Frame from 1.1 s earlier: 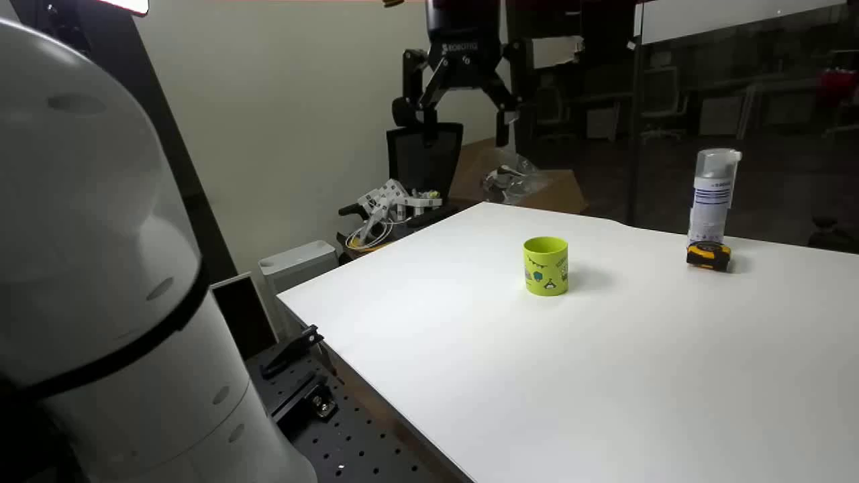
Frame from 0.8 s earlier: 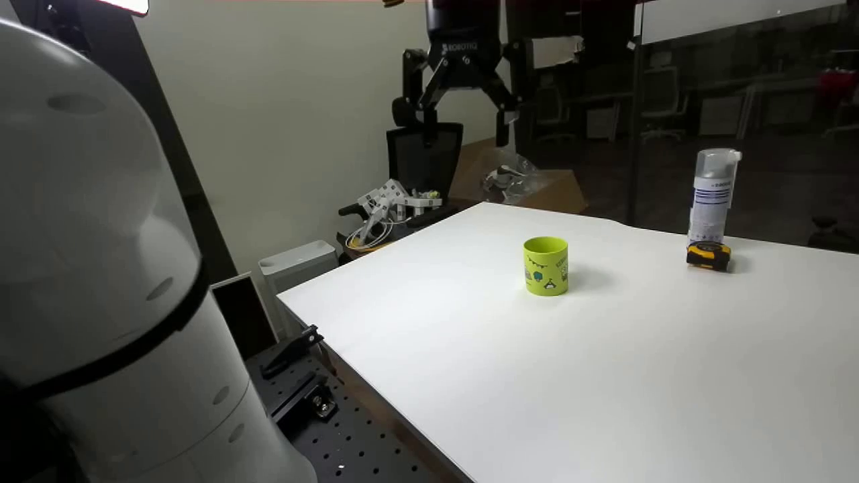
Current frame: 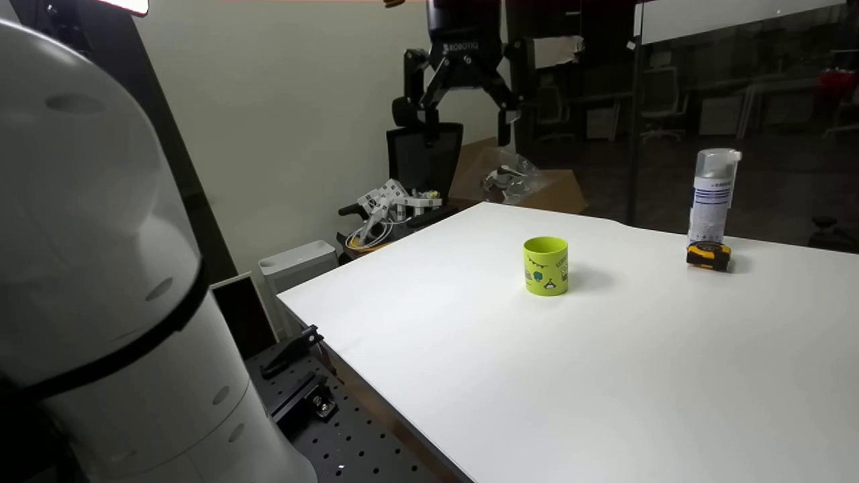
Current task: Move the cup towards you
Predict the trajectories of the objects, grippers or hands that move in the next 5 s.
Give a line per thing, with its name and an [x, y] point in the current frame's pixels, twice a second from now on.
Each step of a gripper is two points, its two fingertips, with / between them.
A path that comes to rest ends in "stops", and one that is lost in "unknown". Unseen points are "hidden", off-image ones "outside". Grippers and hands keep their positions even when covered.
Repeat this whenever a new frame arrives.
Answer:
gripper: [503, 143]/[439, 141] [587, 142]/[521, 143] [626, 194]/[565, 189] [620, 194]/[559, 190] [603, 225]/[547, 220] [610, 244]/[557, 242] [608, 241]/[557, 242] [594, 251]/[547, 251] [584, 259]/[557, 260] [569, 257]/[563, 257] [568, 256]/[563, 257]

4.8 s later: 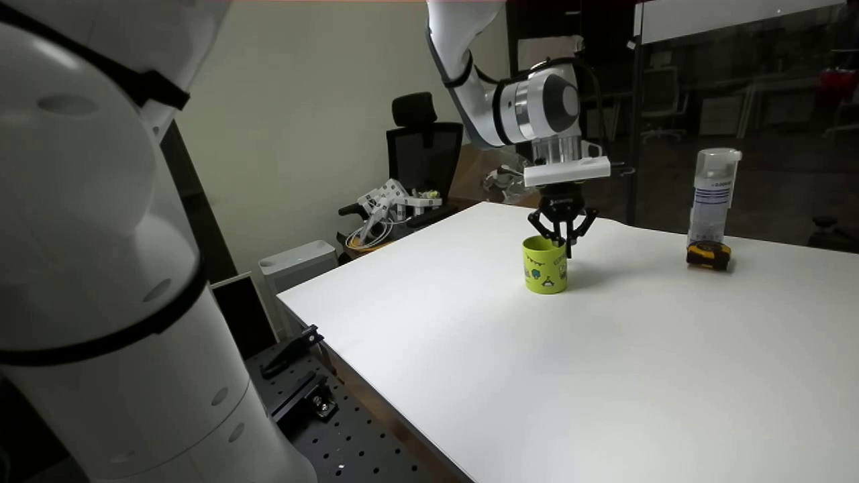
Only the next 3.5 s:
green patterned mug: [545, 264] [540, 265] [506, 268] [484, 281] [464, 293] [463, 295] stops
gripper: [568, 256]/[563, 257] [565, 256]/[561, 257] [529, 261]/[524, 261] [491, 280]/[487, 279] [481, 294]/[475, 292] [482, 317]/[457, 306] [494, 305]/[456, 293] [485, 252]/[447, 248]

